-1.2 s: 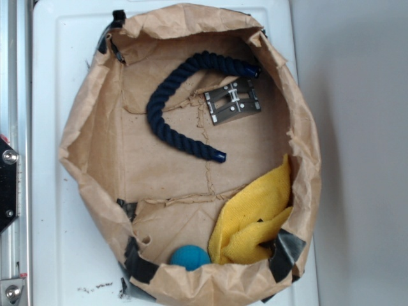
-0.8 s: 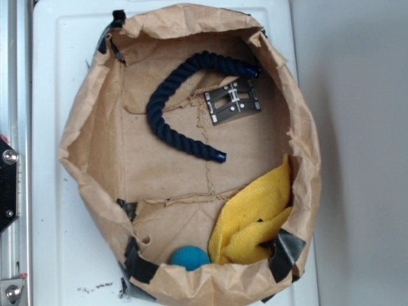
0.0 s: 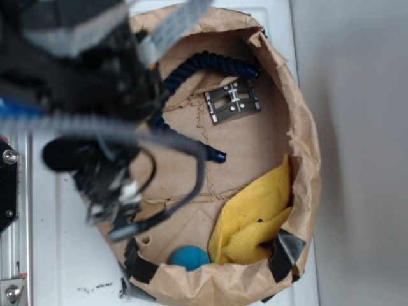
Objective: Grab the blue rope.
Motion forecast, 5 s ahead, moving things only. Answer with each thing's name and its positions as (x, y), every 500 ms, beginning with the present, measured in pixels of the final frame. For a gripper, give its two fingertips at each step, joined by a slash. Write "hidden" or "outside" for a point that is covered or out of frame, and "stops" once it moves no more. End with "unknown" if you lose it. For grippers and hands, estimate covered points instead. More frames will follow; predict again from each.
black robot gripper: (102, 169)/(131, 201) (131, 112)/(163, 147) (138, 109)/(170, 144) (154, 120)/(184, 154) (165, 132)/(192, 165) (159, 115)/(187, 148) (157, 89)/(184, 120) (157, 77)/(184, 108) (157, 80)/(180, 106) (160, 89)/(174, 104) (158, 92)/(170, 106)

